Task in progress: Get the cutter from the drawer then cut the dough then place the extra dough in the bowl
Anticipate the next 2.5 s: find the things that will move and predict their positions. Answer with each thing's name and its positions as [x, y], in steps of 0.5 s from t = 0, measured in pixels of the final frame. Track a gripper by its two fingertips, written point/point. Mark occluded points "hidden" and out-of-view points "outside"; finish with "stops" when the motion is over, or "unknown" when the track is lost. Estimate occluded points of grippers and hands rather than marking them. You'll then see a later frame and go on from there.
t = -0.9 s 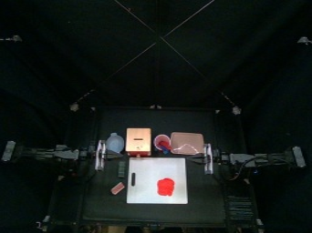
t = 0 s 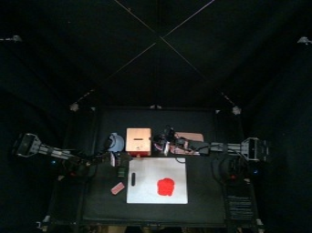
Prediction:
wooden drawer with red front: [138, 148] [138, 148] [138, 148] [138, 149] [138, 152] [138, 157]
left gripper: [133, 158]/[132, 160] [136, 156]/[135, 159] [139, 155]/[137, 158] [140, 156]/[139, 158] [140, 159]/[139, 161] [140, 164]/[139, 166]
right gripper: [153, 145]/[152, 147] [145, 142]/[144, 145] [138, 138]/[137, 142] stops

